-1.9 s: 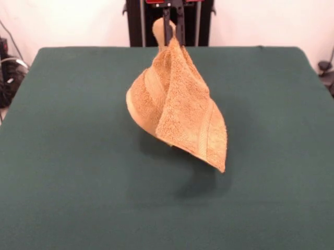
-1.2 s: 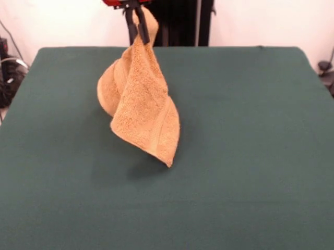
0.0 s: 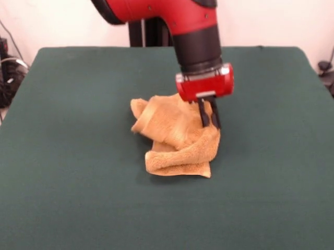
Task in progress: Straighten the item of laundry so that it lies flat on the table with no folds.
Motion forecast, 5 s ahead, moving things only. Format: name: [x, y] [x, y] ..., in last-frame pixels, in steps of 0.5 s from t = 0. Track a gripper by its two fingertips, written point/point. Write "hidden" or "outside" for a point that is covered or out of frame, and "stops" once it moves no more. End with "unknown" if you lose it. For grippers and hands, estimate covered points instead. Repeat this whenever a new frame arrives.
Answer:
orange towel: [178, 135] [176, 133] [155, 130] [108, 105] [91, 90] [92, 87] [93, 87] [95, 87] [95, 87] [95, 88] [97, 93]
red robot gripper with black fingers: [206, 126]/[217, 128] [202, 132]/[212, 135] [168, 107]/[178, 108] [101, 77]/[110, 77] [83, 71]/[92, 71] [91, 72]/[99, 70] [93, 73]/[101, 71] [90, 74]/[110, 70] [89, 75]/[112, 70] [89, 76]/[112, 71] [90, 91]/[112, 82]

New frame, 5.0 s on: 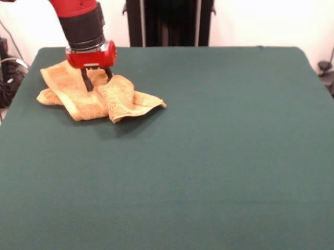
orange towel: [97, 93] [96, 95] [97, 96] [98, 97] [102, 103] [105, 107] [105, 110] [107, 120] [109, 129] stops
red robot gripper with black fingers: [90, 91]/[112, 82] [91, 91]/[110, 83] [91, 93]/[112, 86] [92, 95]/[114, 92] [95, 99]/[118, 99] [97, 103]/[121, 104] [97, 105]/[121, 107] [99, 111]/[122, 114] [99, 115]/[121, 120] [98, 112]/[121, 118] [97, 135]/[123, 143]

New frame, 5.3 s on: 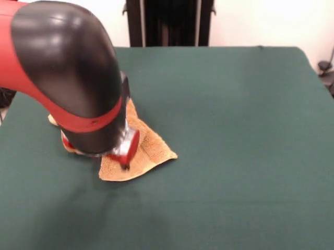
orange towel: [110, 130] [110, 130] [110, 130] [110, 130] [110, 131] [112, 130] [118, 131] [115, 130] [105, 129] [99, 128] [98, 127]
red robot gripper with black fingers: [95, 158]/[125, 169] [94, 207]/[129, 214] [128, 173]/[160, 179] [133, 143]/[161, 148] [129, 152]/[158, 157] [167, 151]/[194, 157] [172, 153]/[198, 159] [162, 155]/[189, 162] [144, 156]/[170, 163] [134, 156]/[161, 164] [133, 156]/[159, 164]

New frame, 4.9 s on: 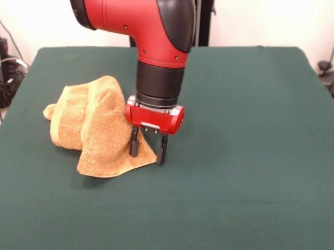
orange towel: [98, 128] [96, 127] [93, 127] [93, 128] [96, 138] [102, 164] [110, 177] [122, 177] [118, 160] [131, 153] [146, 146]
red robot gripper with black fingers: [134, 156]/[160, 164] [132, 156]/[155, 163] [132, 156]/[142, 161] [131, 158]/[142, 163] [133, 172]/[144, 178] [134, 207]/[145, 214] [146, 222]/[157, 230] [169, 207]/[180, 215] [157, 146]/[167, 154] [160, 118]/[173, 127] [179, 109]/[191, 116]

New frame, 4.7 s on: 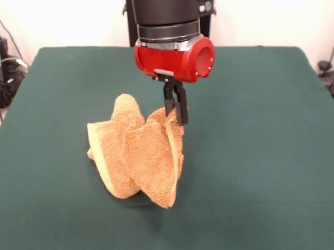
orange towel: [139, 152] [151, 142] [172, 109] [201, 84] [192, 78] [185, 74] [169, 74] [130, 83] [128, 97] [137, 114] [170, 120]
red robot gripper with black fingers: [170, 116]/[183, 124] [184, 105]/[197, 111] outside outside outside outside outside outside outside [137, 29]/[153, 33] [196, 11]/[213, 15]

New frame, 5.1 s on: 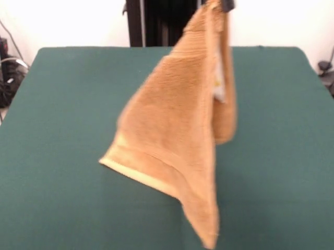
orange towel: [178, 121] [202, 124] [197, 151] [202, 159] [213, 153] [218, 160] [224, 169] [239, 174] [262, 177] [264, 180] [288, 197]
red robot gripper with black fingers: [210, 6]/[228, 11] [227, 9]/[243, 12] [198, 54]/[211, 58] [226, 77]/[240, 80] [266, 77]/[280, 77] [284, 101]/[300, 101] [314, 147]/[324, 147] outside outside outside outside

